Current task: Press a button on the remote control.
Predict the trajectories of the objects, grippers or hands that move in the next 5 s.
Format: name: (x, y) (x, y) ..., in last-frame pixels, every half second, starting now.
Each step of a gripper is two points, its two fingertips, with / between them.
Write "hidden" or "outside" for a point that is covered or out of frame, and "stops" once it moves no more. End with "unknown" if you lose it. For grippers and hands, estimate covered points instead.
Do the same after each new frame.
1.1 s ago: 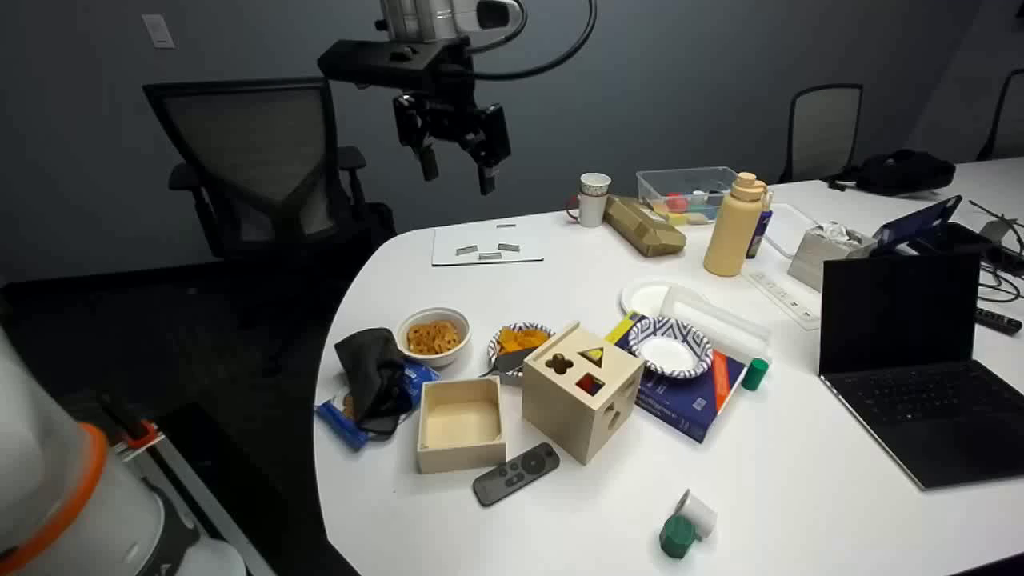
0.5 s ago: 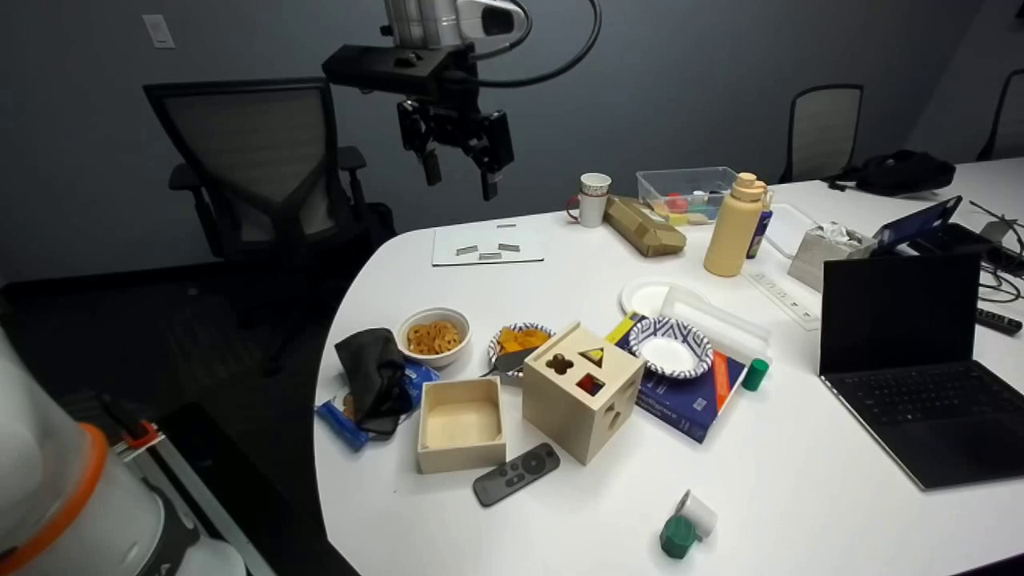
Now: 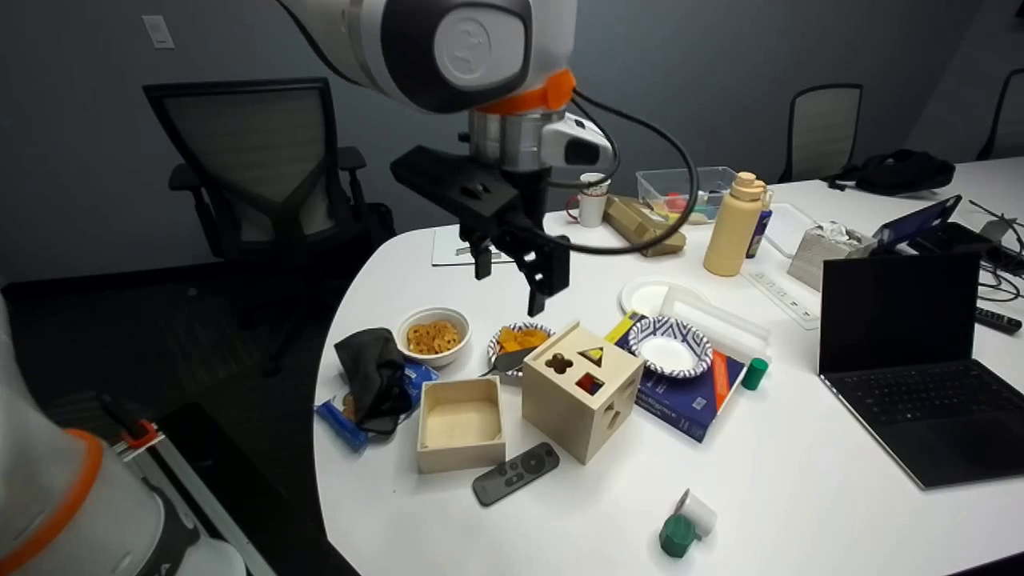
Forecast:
gripper: (534, 311)/(485, 279) (552, 392)/(508, 348) (543, 440)/(508, 396) (536, 466)/(524, 448) (540, 459)/(539, 459) (532, 463)/(532, 463) (530, 458)/(529, 457) (529, 460)/(529, 460) (534, 461)/(533, 461) (534, 461)/(534, 461) (541, 456)/(541, 456)

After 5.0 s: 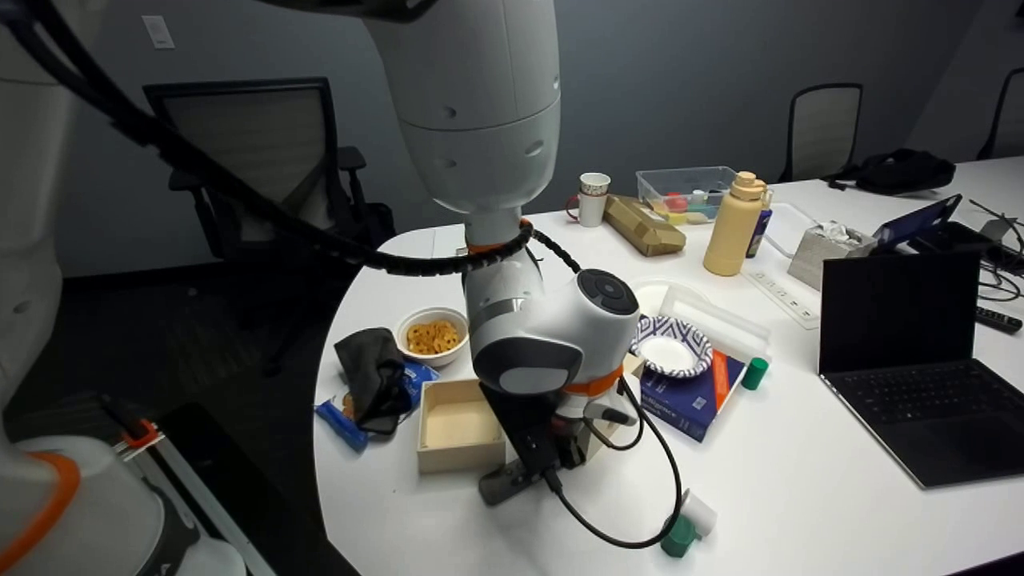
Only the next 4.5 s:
gripper: (541, 456)/(541, 456) (541, 423)/(540, 422) (540, 389)/(519, 365) (539, 368)/(499, 328) (533, 372)/(492, 331) stops

